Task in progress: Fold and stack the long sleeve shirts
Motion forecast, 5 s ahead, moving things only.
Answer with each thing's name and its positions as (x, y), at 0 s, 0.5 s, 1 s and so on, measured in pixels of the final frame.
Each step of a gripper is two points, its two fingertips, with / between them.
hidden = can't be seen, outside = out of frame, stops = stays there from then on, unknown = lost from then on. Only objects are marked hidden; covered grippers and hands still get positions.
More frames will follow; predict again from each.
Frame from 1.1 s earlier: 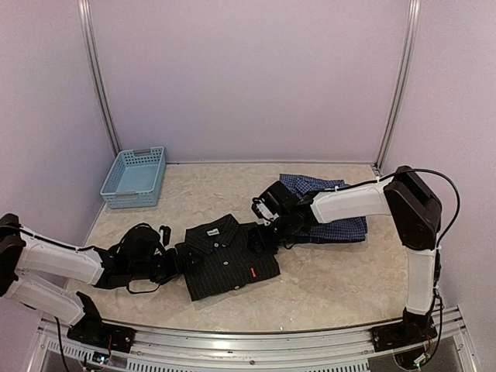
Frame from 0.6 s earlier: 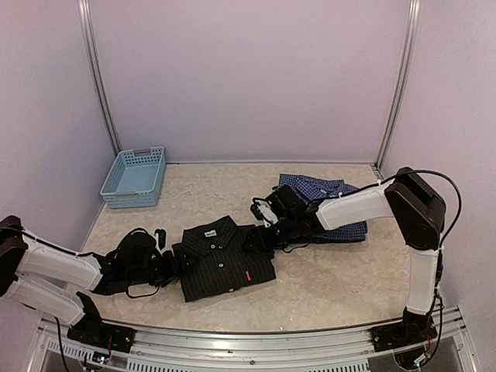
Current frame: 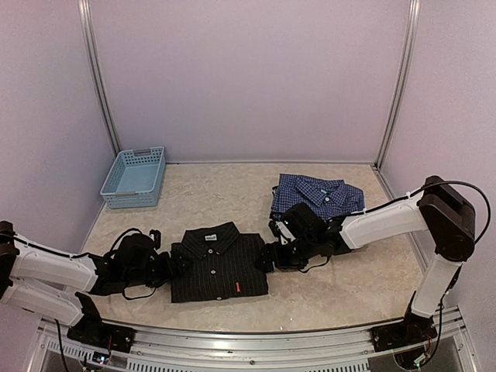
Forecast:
black pinstriped shirt: (219, 265) (215, 265) (213, 266) (221, 254) (264, 200) (292, 197) (319, 194) (325, 194) stops
robot's left gripper: (175, 271)/(192, 261) (177, 272)/(194, 264) (184, 272)/(201, 264) (174, 267)/(195, 260) (160, 244)/(181, 236) (164, 247)/(186, 240) (166, 250)/(188, 243) (170, 249)/(192, 243) (175, 241)/(200, 235) (157, 204)/(185, 196) (133, 159)/(160, 150)
robot's right gripper: (256, 265)/(277, 266) (239, 262)/(253, 267) (238, 266)/(244, 268) (239, 246)/(240, 246) (278, 178)/(279, 179) (344, 194)/(345, 195) (350, 191)/(351, 192) (354, 200)/(355, 200) (357, 191)/(374, 195) (369, 177)/(393, 182) (371, 174)/(395, 177)

